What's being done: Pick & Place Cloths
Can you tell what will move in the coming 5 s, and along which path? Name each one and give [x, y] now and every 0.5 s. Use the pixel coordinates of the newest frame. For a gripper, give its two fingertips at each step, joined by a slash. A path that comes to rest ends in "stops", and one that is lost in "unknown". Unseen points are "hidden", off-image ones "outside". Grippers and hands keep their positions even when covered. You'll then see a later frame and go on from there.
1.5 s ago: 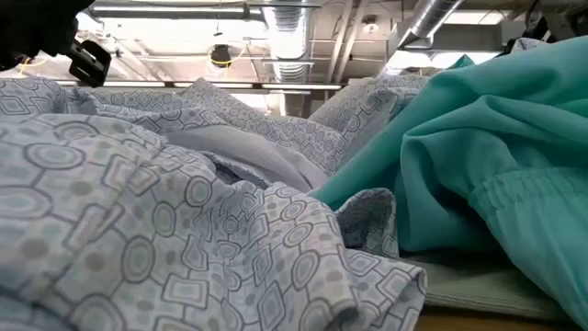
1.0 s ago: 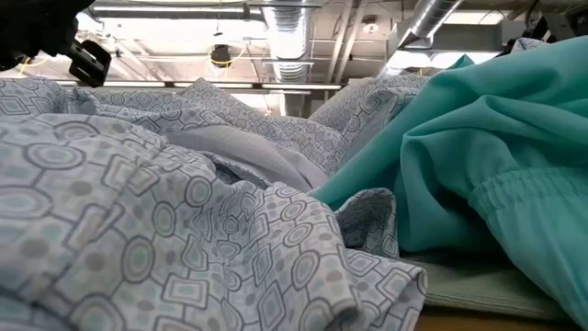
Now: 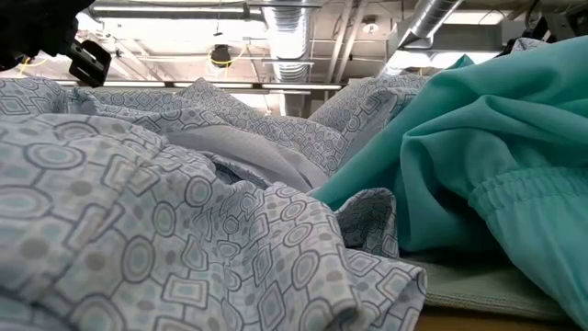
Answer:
grey patterned garment: [193, 202] [193, 202] [193, 202] [193, 202] [193, 202] [193, 202] [193, 202] [193, 204] [195, 191] [205, 136] [218, 118]
teal shorts with white lining: [487, 165] [487, 165] [487, 165] [487, 165] [487, 165] [487, 165] [487, 165] [487, 165] [485, 164] [476, 158] [465, 157]
robot's left gripper: [89, 0]/[89, 0] outside outside outside outside outside [280, 48]/[267, 21] [265, 169]/[243, 165] [266, 104]/[266, 104] outside outside
robot's right gripper: [457, 81]/[450, 96] [457, 81]/[450, 96] [457, 82]/[450, 96] [456, 75]/[450, 93] [457, 61]/[451, 83] [455, 68]/[450, 89] [455, 78]/[451, 99] [455, 78]/[450, 99] [460, 49]/[454, 66] outside outside

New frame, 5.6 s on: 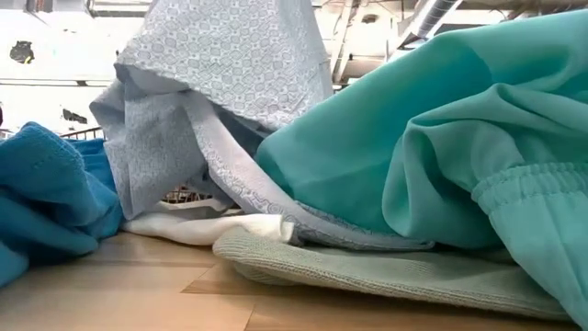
grey patterned garment: [225, 103] [228, 92] [291, 76] [355, 60] [333, 73] [327, 91] [322, 115] hidden hidden hidden hidden
robot's left gripper: outside outside outside outside outside outside outside outside outside outside [111, 78]/[95, 44]
robot's right gripper: outside outside outside outside outside [319, 27]/[319, 27] [310, 113]/[310, 113] [318, 176]/[320, 175] [316, 113]/[327, 116] outside outside

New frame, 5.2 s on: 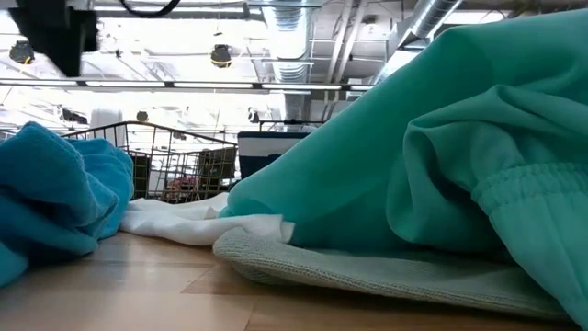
blue towel: [51, 198] [51, 198] [48, 199] [72, 171] [137, 96] [202, 22] [179, 32] [143, 68] [148, 115] [168, 133] [175, 137]
robot's left gripper: [85, 89]/[76, 58] [64, 125]/[65, 116] [72, 175]/[77, 172] [17, 200]/[17, 200] [175, 39]/[175, 39] outside outside outside [162, 21]/[162, 21] [195, 25]/[195, 25] [182, 36]/[182, 36]

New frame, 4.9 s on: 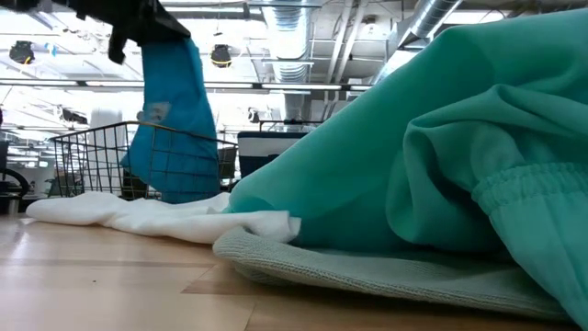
blue towel: [175, 131] [176, 157] [174, 177] [172, 182] [172, 177] [171, 176] [168, 181] stops
white cloth: [165, 217] [165, 217] [165, 217] [165, 217] [165, 217] [165, 217] [165, 217] [165, 217] [165, 217] [165, 218] [164, 205]
robot's left gripper: [188, 33]/[188, 33] [166, 100]/[166, 100] [158, 149]/[158, 149] [155, 158]/[160, 157] [151, 143]/[165, 141] [182, 38]/[187, 22] outside [213, 64]/[193, 35] [216, 166]/[195, 164] [210, 230]/[184, 242] [197, 243]/[196, 244]
robot's right gripper: outside outside outside outside outside outside outside/[489, 23] outside/[484, 36] outside/[483, 36] outside/[480, 34] outside/[468, 28]

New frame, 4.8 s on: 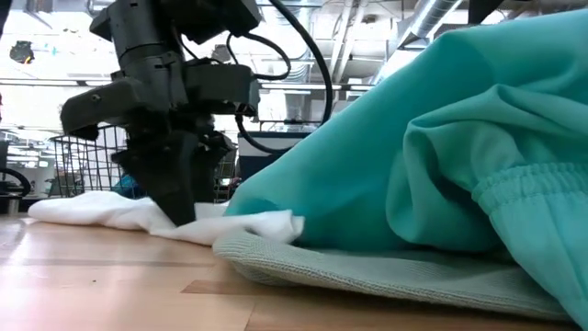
white cloth: [168, 218] [158, 186] [208, 42] [157, 65] [134, 129] [136, 164] stops
robot's left gripper: [200, 245]/[188, 252] [216, 148]/[216, 148] outside [166, 5]/[166, 5] [149, 91]/[149, 91] [128, 147]/[128, 147] [151, 128]/[163, 124] [180, 59]/[192, 45] outside outside outside
robot's right gripper: outside/[471, 31] outside/[461, 23] outside/[456, 21] outside/[448, 15] outside/[448, 15] outside/[447, 17] outside/[444, 17] outside/[439, 23] [420, 23]/[432, 57] [468, 105]/[475, 122] [527, 138]/[540, 141]

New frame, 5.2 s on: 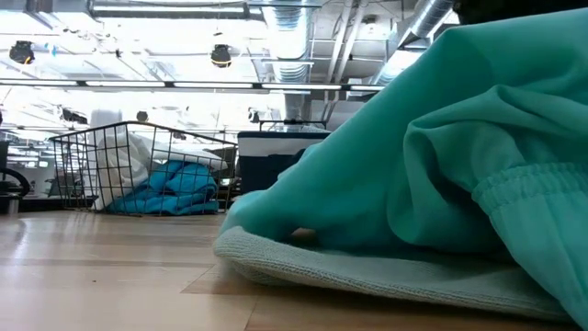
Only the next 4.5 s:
teal shorts with white lining: [458, 159] [442, 146] [421, 110] [384, 102] [335, 118] [285, 135] [287, 135] [298, 137] [295, 83] [175, 69]
robot's left gripper: outside outside outside outside [215, 7]/outside [261, 47]/[274, 29] [301, 59]/[318, 37] [329, 58]/[341, 46] outside outside
robot's right gripper: [547, 137]/[554, 139] [404, 32]/[404, 33] outside outside outside outside outside outside outside outside

